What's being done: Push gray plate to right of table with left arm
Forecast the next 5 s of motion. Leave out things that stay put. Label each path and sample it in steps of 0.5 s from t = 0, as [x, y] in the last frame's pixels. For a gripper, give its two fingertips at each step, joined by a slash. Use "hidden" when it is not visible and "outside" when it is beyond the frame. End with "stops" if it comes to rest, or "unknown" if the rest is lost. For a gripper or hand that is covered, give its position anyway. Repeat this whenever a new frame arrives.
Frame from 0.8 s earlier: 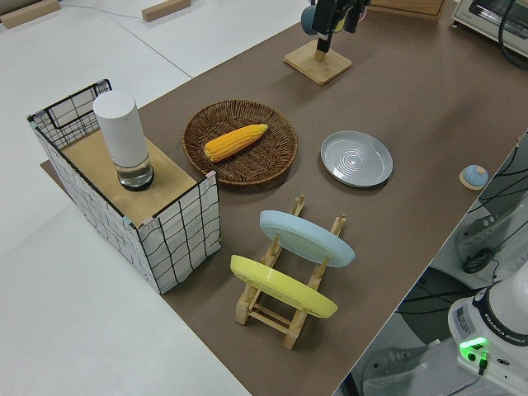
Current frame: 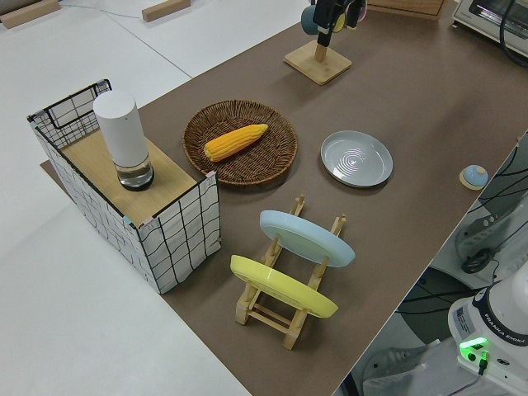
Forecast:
gray plate: [356, 158] [356, 158] [356, 158] [356, 158] [356, 158] [356, 158] [355, 158] [353, 158] [356, 155] [365, 146] [377, 136]
black robot gripper: [323, 45]/[351, 26] [322, 54]/[349, 34] [320, 86]/[344, 66] [316, 130]/[337, 110] [321, 164]/[338, 143] [329, 190]/[342, 169] [334, 187]/[342, 172] [338, 184]/[343, 175] [345, 179]/[347, 174] [356, 169]/[358, 165] [369, 159]/[371, 154]

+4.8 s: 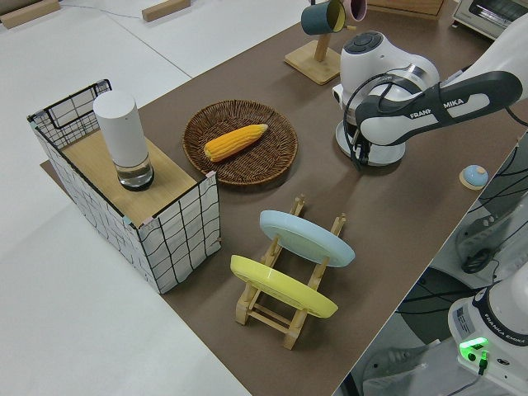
gray plate: [370, 141] [386, 129] [402, 116] [415, 106] [424, 98] [430, 94] [432, 93] stops
black robot gripper: [362, 163]/[364, 159] [380, 151]/[382, 147] [398, 139]/[400, 135] [413, 129]/[415, 125] [423, 121]/[425, 116] [430, 116]/[434, 103] [429, 112]/[434, 96] [425, 109]/[431, 90] [422, 106]/[427, 84] [383, 105]/[392, 81] [356, 80]/[372, 58]

